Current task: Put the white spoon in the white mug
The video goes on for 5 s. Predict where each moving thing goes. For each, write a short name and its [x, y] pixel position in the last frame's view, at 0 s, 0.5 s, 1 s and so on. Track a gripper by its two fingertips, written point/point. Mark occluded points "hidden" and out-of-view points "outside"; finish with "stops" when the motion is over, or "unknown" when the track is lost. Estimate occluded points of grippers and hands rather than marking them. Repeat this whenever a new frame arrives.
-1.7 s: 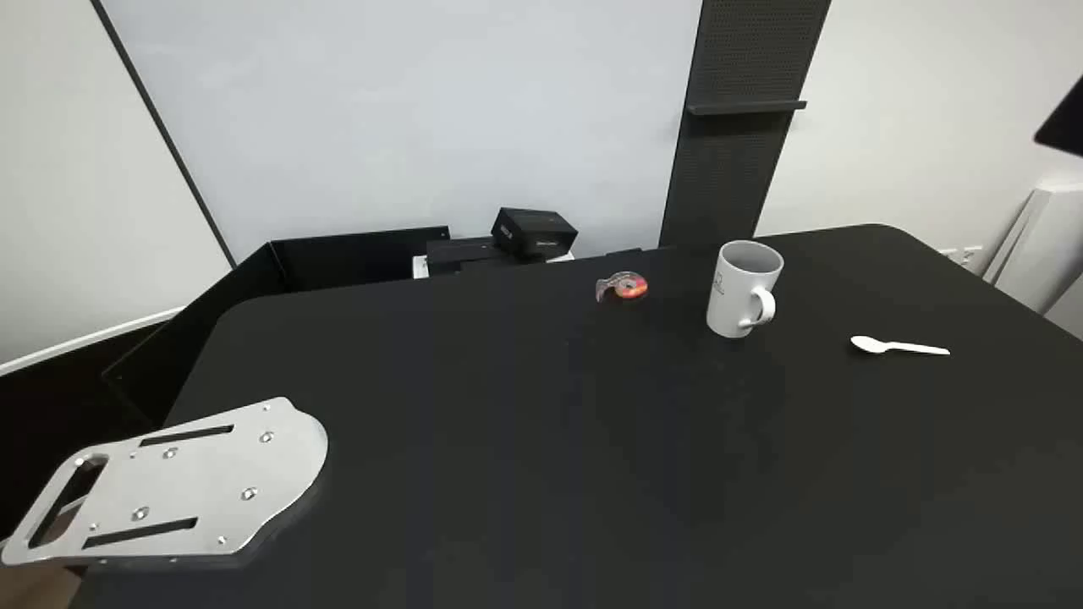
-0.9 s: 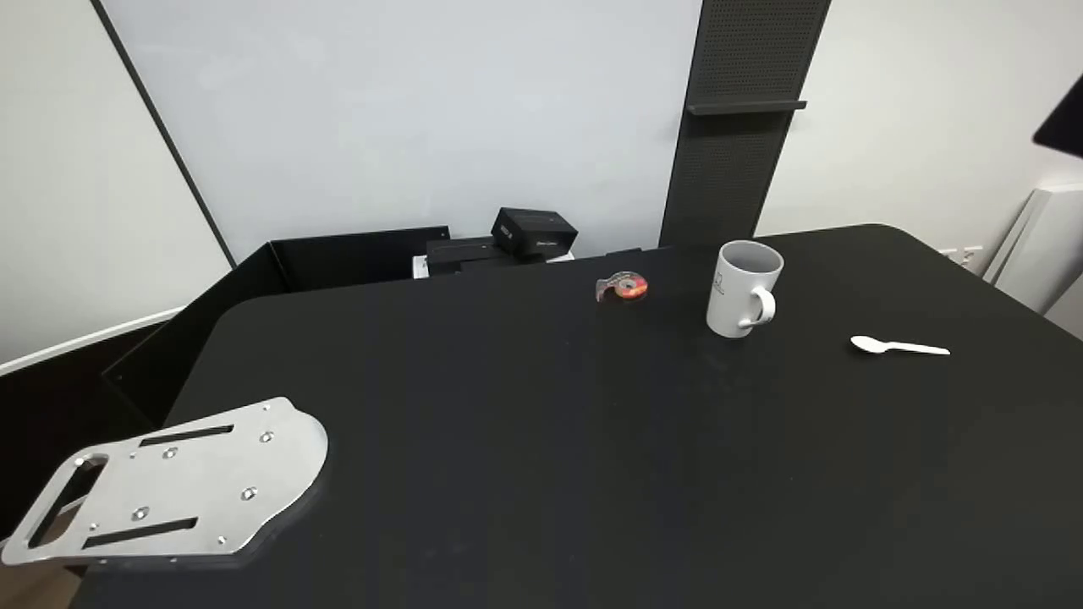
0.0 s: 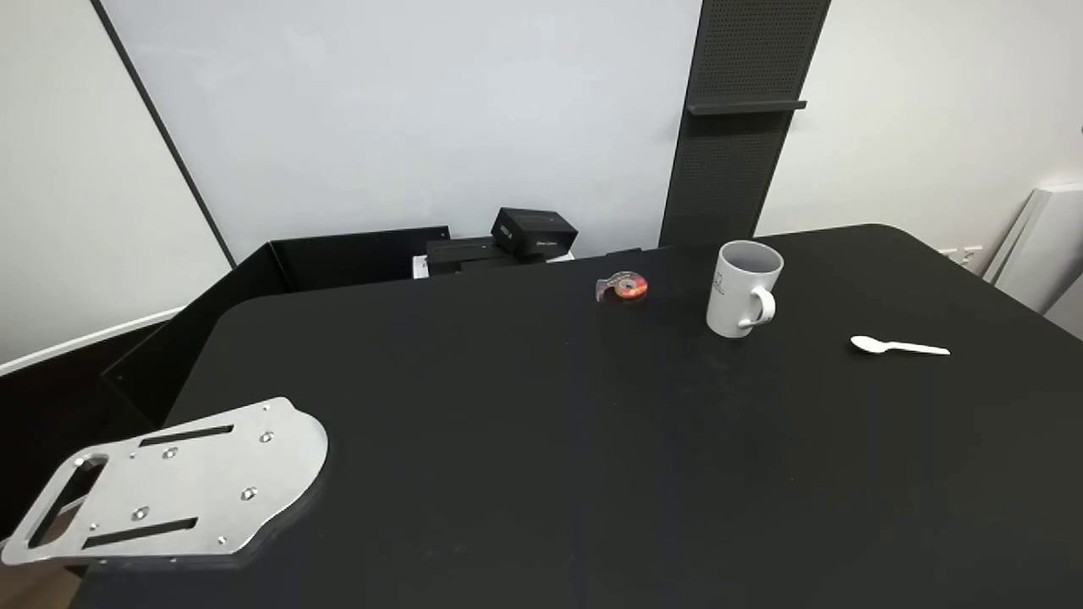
gripper: outside outside outside outside outside outside outside outside [1080, 135]/outside [1042, 145]/outside [1005, 169]/[1045, 218]

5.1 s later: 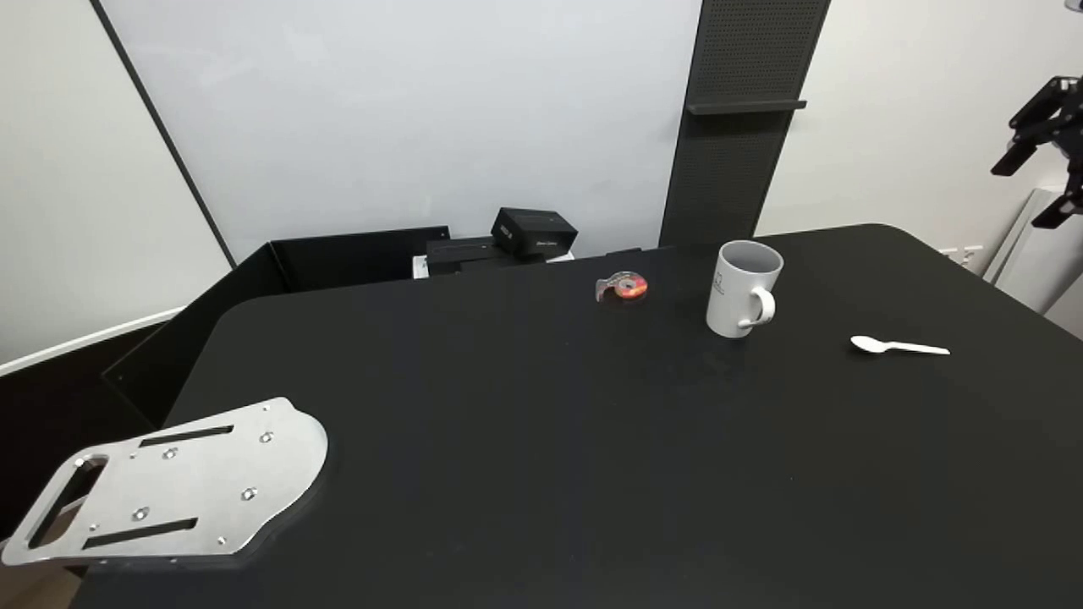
gripper: [1002, 173]/[1041, 222] [978, 203]/[1011, 250] [956, 227]/[988, 273] [955, 236]/[989, 281] [955, 237]/[990, 282] [919, 247]/[950, 291] [873, 274]/[900, 317] [885, 273]/[911, 313] [899, 284]/[925, 322] [899, 294]/[928, 332] [893, 305]/[925, 343]

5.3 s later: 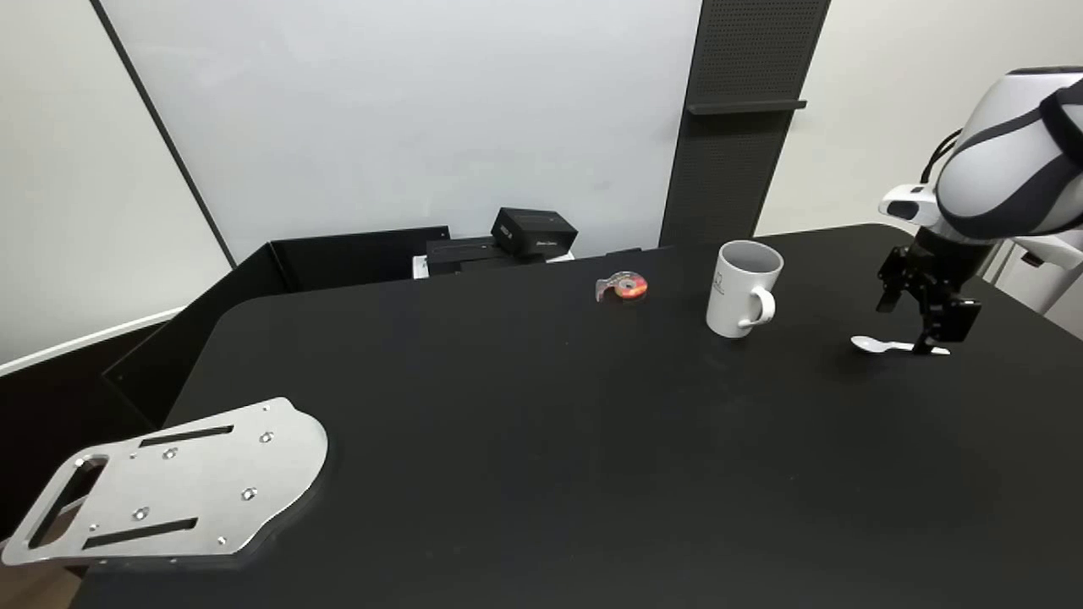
white plastic spoon: [897, 347] [897, 347] [897, 347] [893, 338] [882, 313] [868, 283] [848, 244] [823, 209] [790, 194] [766, 200] [756, 210]
gripper: [886, 312]/[919, 350] [868, 322]/[901, 363] [864, 337]/[889, 370] [866, 342]/[877, 357] [858, 330]/[868, 343] [845, 274]/[854, 287] [825, 238]/[833, 252] [798, 200]/[805, 214] [764, 184]/[771, 198] [746, 190]/[752, 204] [738, 197]/[744, 212]

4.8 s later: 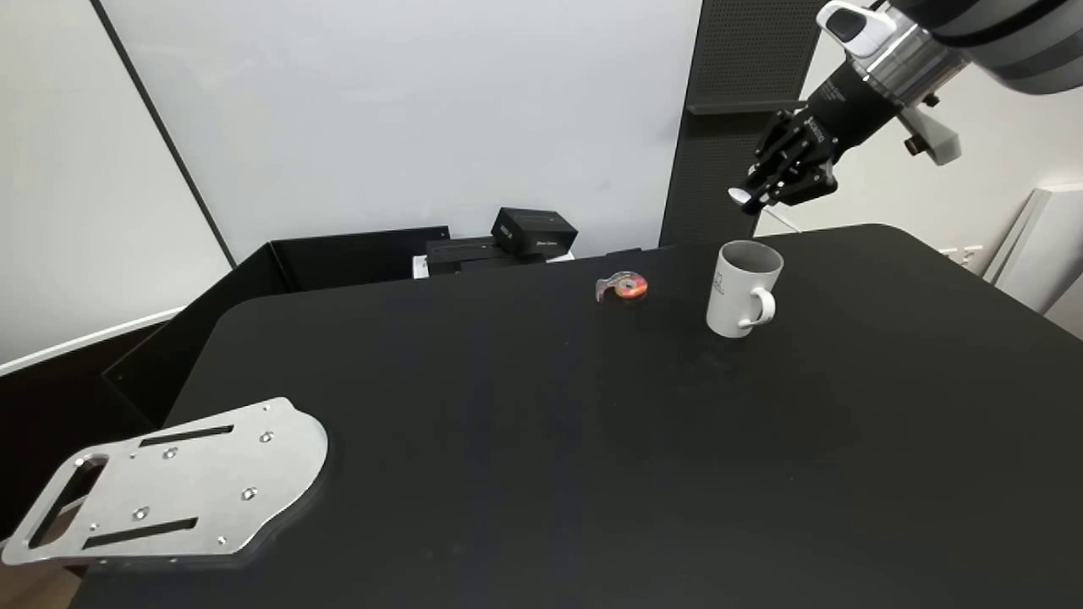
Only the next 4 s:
white plastic spoon: [760, 206] [750, 216] [743, 226] [741, 242] [751, 276] [751, 292] stops
gripper: [742, 196]/[748, 211] [733, 203]/[739, 217] [724, 212]/[729, 227] [724, 228]/[729, 243] [733, 244]/[741, 267] [727, 214]/[743, 260] [720, 199]/[738, 251] [736, 224]/[767, 275] [754, 215]/[791, 263]

